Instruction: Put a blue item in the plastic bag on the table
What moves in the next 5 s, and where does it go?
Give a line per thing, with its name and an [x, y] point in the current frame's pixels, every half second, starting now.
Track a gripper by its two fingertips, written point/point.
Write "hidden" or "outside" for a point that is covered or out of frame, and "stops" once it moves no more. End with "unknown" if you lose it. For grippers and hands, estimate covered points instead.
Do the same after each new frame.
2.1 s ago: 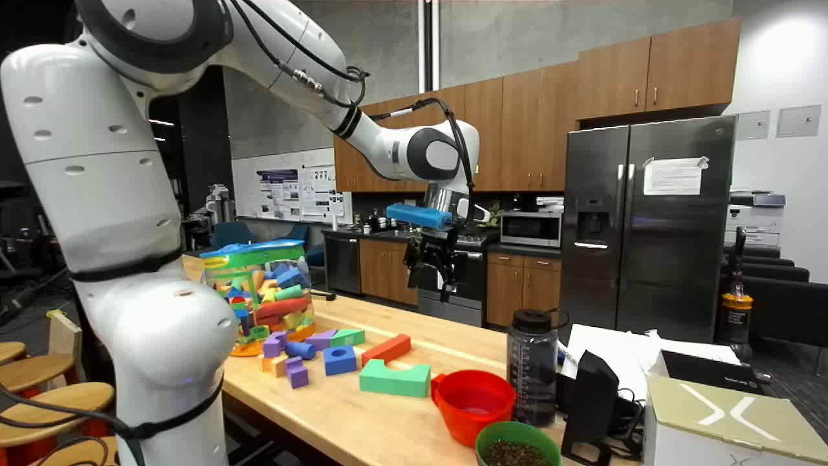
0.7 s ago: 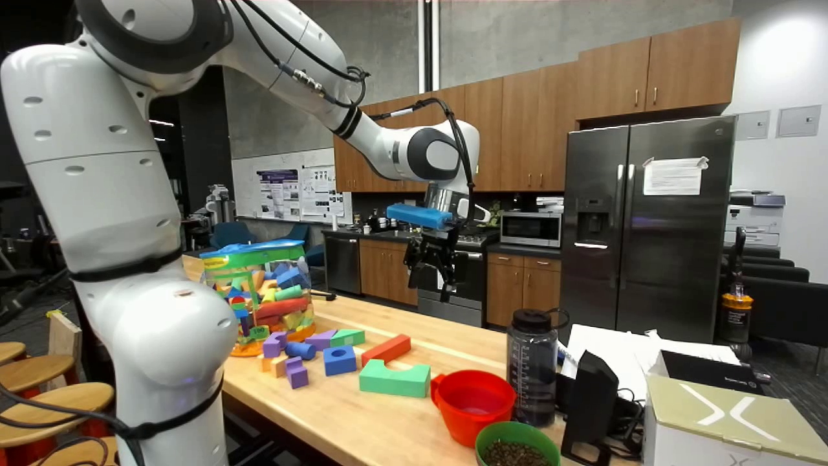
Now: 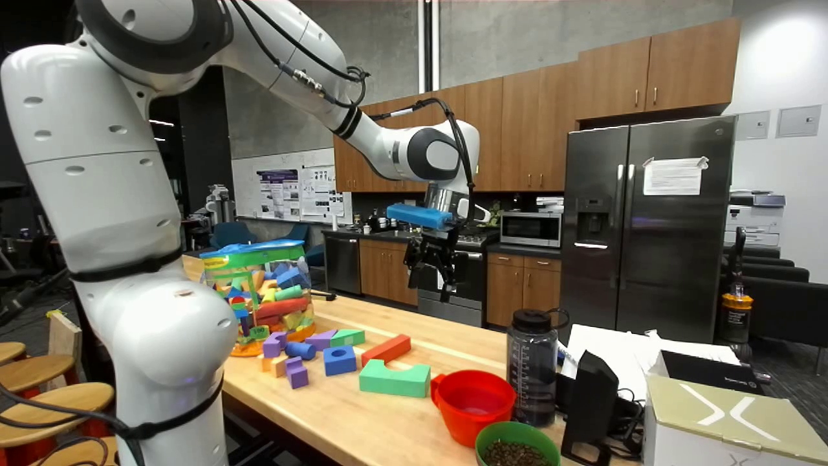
gripper: [443, 303]/[413, 290] [443, 303]/[413, 290] [441, 303]/[411, 291] [419, 297]/[388, 289] [392, 263]/[361, 261] [381, 251]/[350, 250] [352, 260]/[322, 259] [329, 278]/[299, 276] [332, 281]/[302, 279] stops

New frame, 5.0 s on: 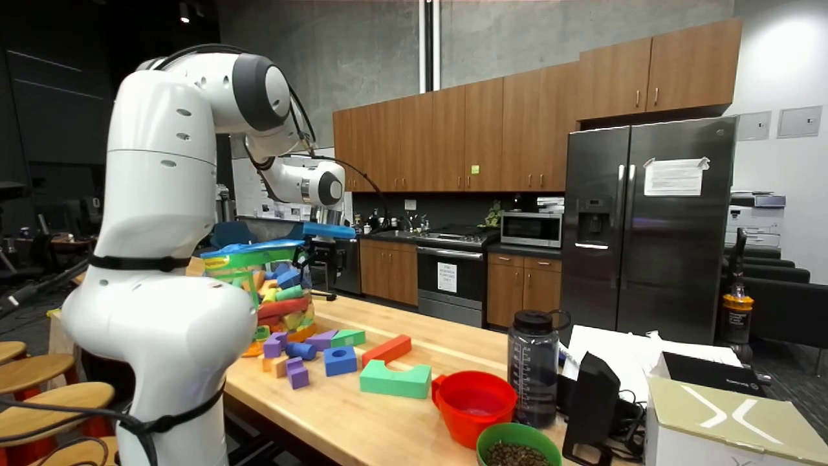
gripper: [332, 284]/[302, 282] [349, 265]/[320, 266] [355, 233]/[329, 238] [348, 224]/[326, 231] [343, 225]/[324, 233] [342, 229]/[322, 236] [349, 205]/[330, 213] [347, 186]/[327, 194] [333, 192]/[310, 196] [307, 206]/[281, 205] [287, 215]/[261, 211]

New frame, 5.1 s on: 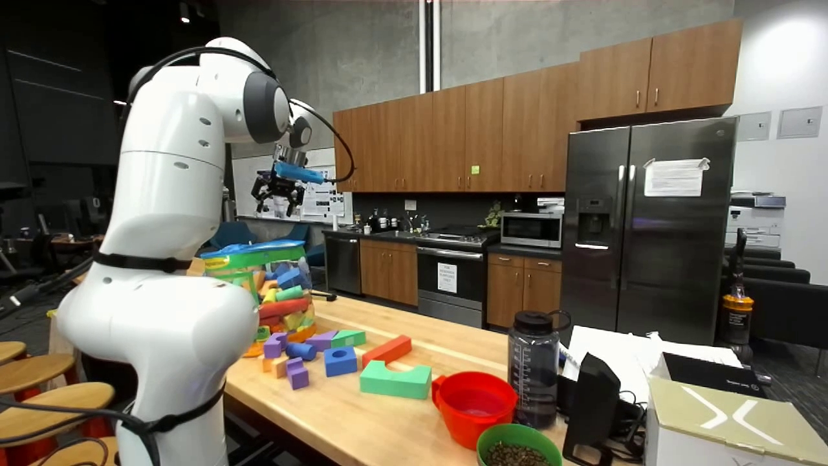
gripper: [287, 216]/[260, 212] [282, 234]/[254, 232] [285, 255]/[257, 255] [289, 266]/[262, 270] [289, 266]/[262, 270] [292, 261]/[268, 269] [290, 266]/[268, 275] [284, 271]/[263, 280] [296, 268]/[279, 279] [301, 277]/[282, 286] [302, 278]/[283, 287]

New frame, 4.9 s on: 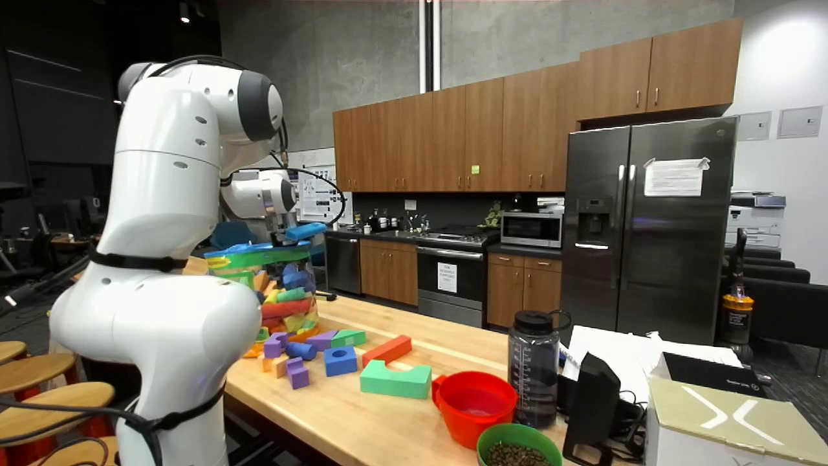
blue foam block: [295, 280] [295, 278] [298, 277] [300, 264] [311, 245] [325, 230] [342, 226] [359, 222] [341, 262] [318, 298] [313, 314]
clear plastic bag of toy blocks: [263, 298] [263, 298] [265, 296] [270, 295] [282, 293] [290, 291] stops
gripper: [302, 278]/[283, 287] [299, 281]/[286, 288] [298, 279]/[288, 284] [304, 255]/[296, 261] [317, 231]/[310, 237] [330, 214]/[324, 221] [343, 197]/[338, 205] [364, 203]/[358, 210] [351, 249]/[339, 255] [322, 289]/[307, 293] [322, 301]/[307, 306]

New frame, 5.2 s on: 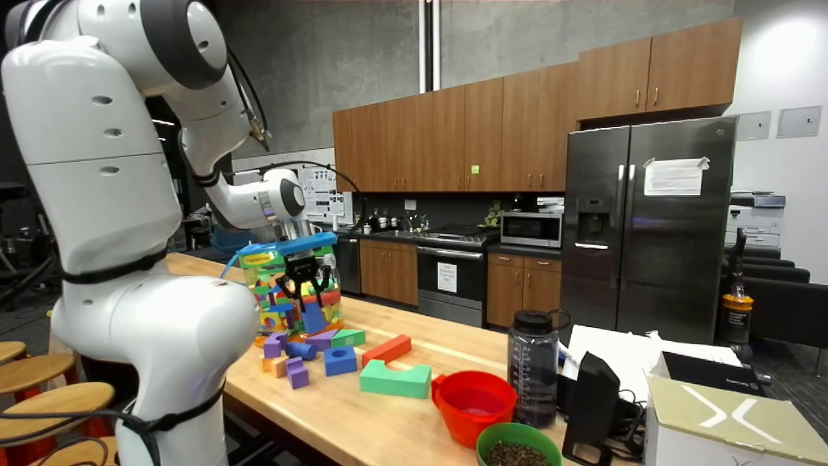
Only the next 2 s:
blue foam block: [313, 318] [311, 325] [320, 333] [307, 345] [300, 352]
gripper: [320, 307]/[306, 312] [319, 314]/[304, 320] [325, 312]/[302, 322] [331, 304]/[301, 317] [345, 277]/[316, 290]

